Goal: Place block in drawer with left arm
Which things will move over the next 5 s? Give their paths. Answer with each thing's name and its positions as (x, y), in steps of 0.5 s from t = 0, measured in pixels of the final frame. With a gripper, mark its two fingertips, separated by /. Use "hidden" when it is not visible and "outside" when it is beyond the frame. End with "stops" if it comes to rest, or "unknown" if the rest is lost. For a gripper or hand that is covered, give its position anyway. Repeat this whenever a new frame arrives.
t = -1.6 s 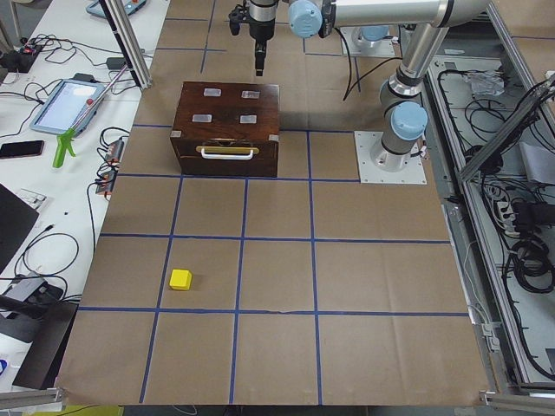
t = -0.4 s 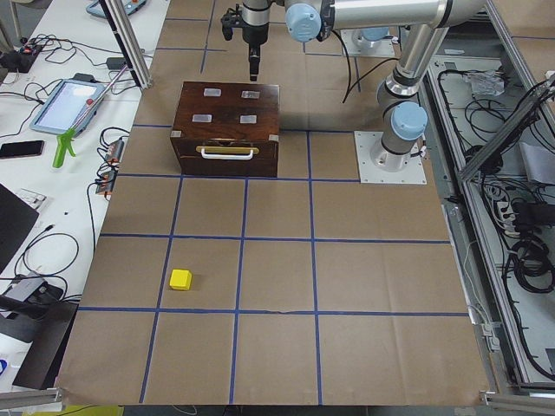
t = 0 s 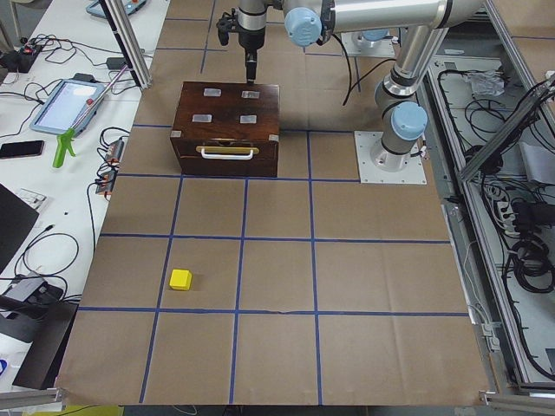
wooden drawer with white handle: (226, 134) (226, 134) (226, 134) (226, 134) (226, 134) (226, 134) (226, 134) (226, 140) (225, 145) (225, 154) (224, 162)
robot's left gripper: (246, 97)/(245, 78) (234, 125)/(233, 104) (221, 150)/(220, 126) (227, 161)/(226, 134) (228, 169)/(228, 143) (230, 175)/(230, 150) (230, 182)/(230, 157) (226, 185)/(227, 160) (226, 194)/(228, 169) (229, 208)/(230, 183) (228, 219)/(230, 193)

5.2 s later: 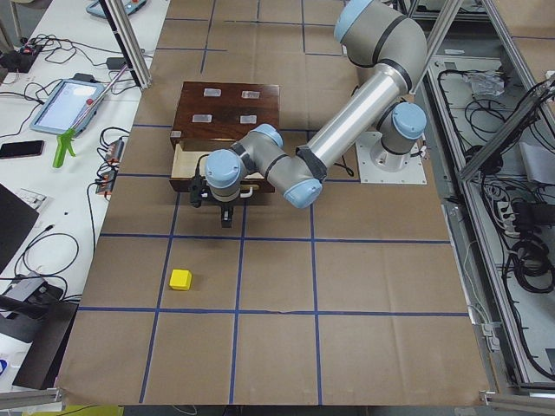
yellow block: (180, 279) (180, 279) (180, 279) (180, 279) (180, 279) (180, 279) (182, 275) (189, 258) (196, 241) (209, 215) (224, 186)
robot's left gripper: (229, 222)/(231, 195) (232, 228)/(233, 201) (218, 236)/(220, 208) (192, 261)/(196, 232) (177, 284)/(181, 255) (181, 292)/(185, 264) (185, 293)/(188, 268) (181, 286)/(183, 269) (187, 264)/(190, 247) (217, 227)/(218, 210) (231, 184)/(231, 169)

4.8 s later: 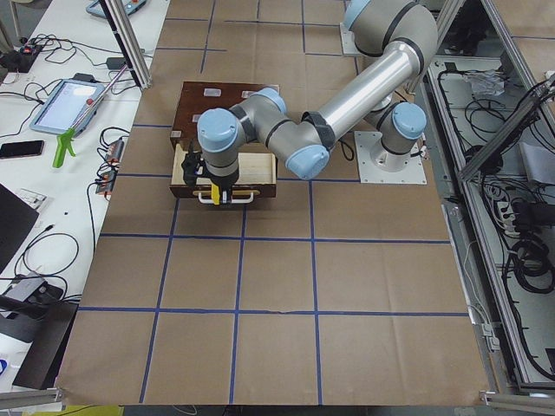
yellow block: (222, 192) (226, 179) (229, 166) (233, 159) (236, 162) (239, 164) stops
robot's left gripper: (227, 205)/(227, 189) (235, 167)/(234, 152) (238, 164)/(237, 150) (238, 169)/(237, 155) (236, 171)/(235, 151) (239, 159)/(237, 136) (246, 124)/(241, 102) (252, 89)/(247, 70) (259, 73)/(257, 55) (266, 75)/(266, 58) (266, 77)/(267, 59)

